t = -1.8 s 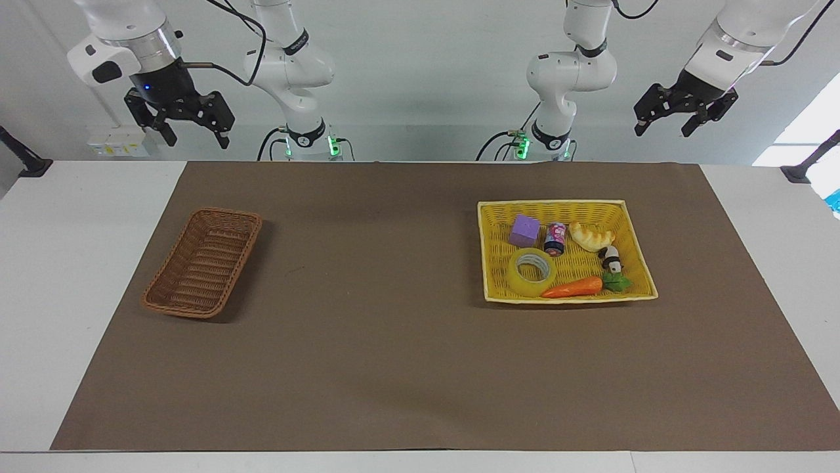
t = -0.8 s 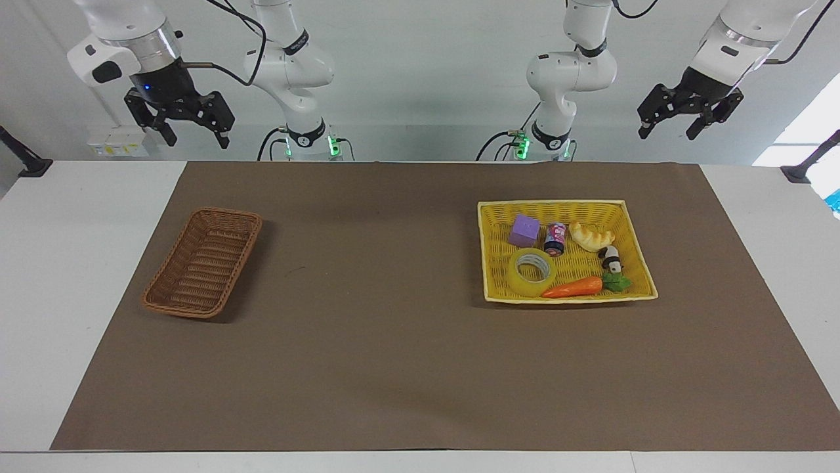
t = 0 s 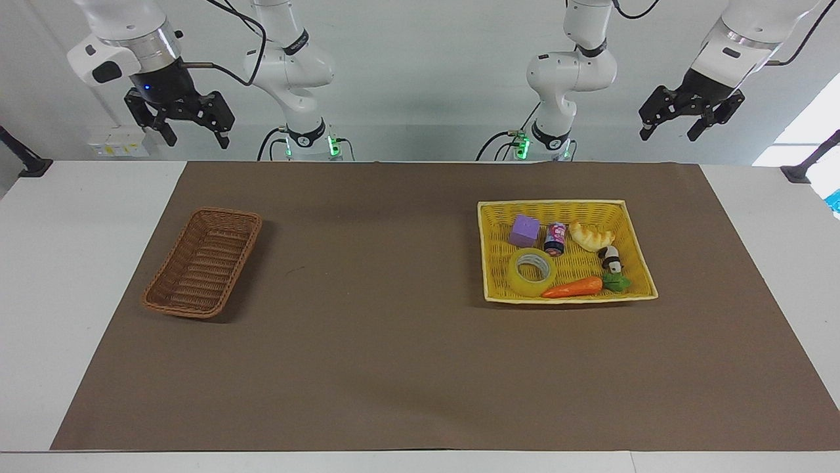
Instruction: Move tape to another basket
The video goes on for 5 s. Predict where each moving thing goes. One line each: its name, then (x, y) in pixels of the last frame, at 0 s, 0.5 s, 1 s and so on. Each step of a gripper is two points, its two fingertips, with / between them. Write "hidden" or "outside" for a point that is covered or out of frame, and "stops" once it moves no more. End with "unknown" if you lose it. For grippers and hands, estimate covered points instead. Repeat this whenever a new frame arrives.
robot's left gripper: (646, 136)/(691, 136) (646, 136)/(691, 136) (647, 137)/(692, 137) (630, 154)/(675, 156) (596, 193)/(640, 197) (573, 224)/(615, 227) (536, 274)/(572, 274) (534, 276)/(564, 275) (540, 270)/(555, 270) (540, 269)/(553, 269) (547, 266)/(555, 266)
robot's right gripper: (175, 142)/(224, 145) (175, 142)/(224, 145) (175, 142)/(224, 145) (175, 142)/(224, 145) (175, 142)/(224, 145) (175, 142)/(224, 145) (176, 152)/(225, 155) (180, 158)/(228, 160) (180, 157)/(228, 160) (184, 158)/(231, 160) (207, 161)/(254, 159)

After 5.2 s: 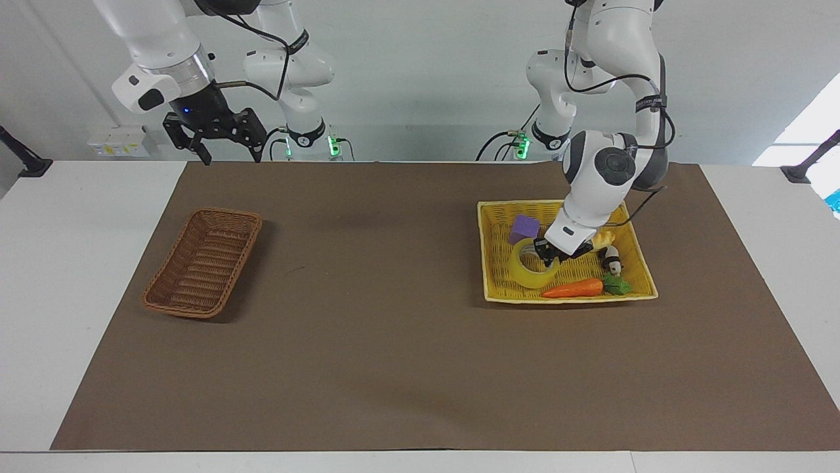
yellow tape roll: (533, 263) (545, 255) (528, 250) (458, 223) (427, 220) (419, 217) (413, 217) (412, 217) (341, 204) (238, 223) (212, 236)
robot's left gripper: (553, 263)/(561, 263) (558, 256)/(566, 255) (514, 240)/(522, 239) (472, 226)/(480, 226) (440, 221)/(447, 222) (433, 219)/(440, 219) (425, 213)/(445, 214) (451, 210)/(478, 210) (512, 231)/(544, 229) (597, 225)/(637, 226) (636, 188)/(683, 192)
robot's right gripper: (222, 163)/(269, 159) (297, 175)/(342, 166) (369, 204)/(407, 196) (401, 222)/(434, 215) (400, 223)/(431, 212) (404, 223)/(425, 215) (409, 223)/(409, 223) (408, 222)/(408, 222) (341, 210)/(341, 210) (235, 230)/(235, 230) (213, 241)/(213, 241)

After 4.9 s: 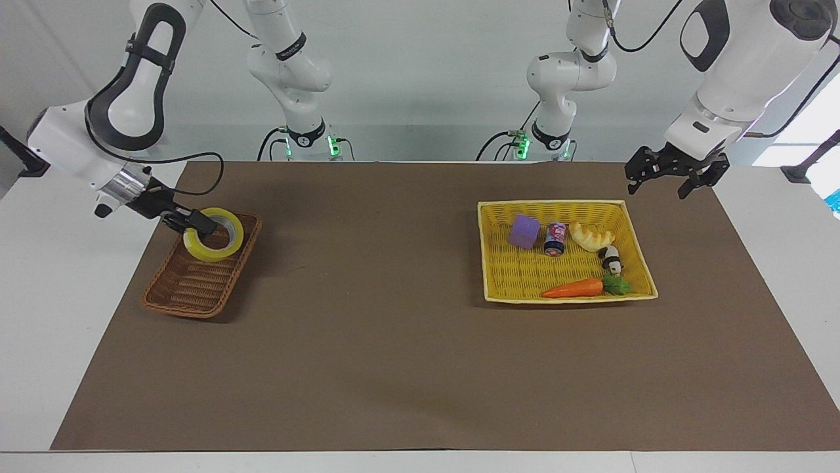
yellow tape roll: (213, 235) (209, 243) (209, 248) (208, 250) stops
robot's right gripper: (215, 239)/(215, 239) (210, 248)/(210, 248) (203, 250)/(214, 249) (183, 249)/(205, 245) (148, 249)/(179, 243) (153, 236)/(196, 235) (203, 202)/(244, 208) (209, 161)/(252, 168) (203, 159)/(248, 163) (183, 155)/(231, 162) (192, 155)/(240, 160)

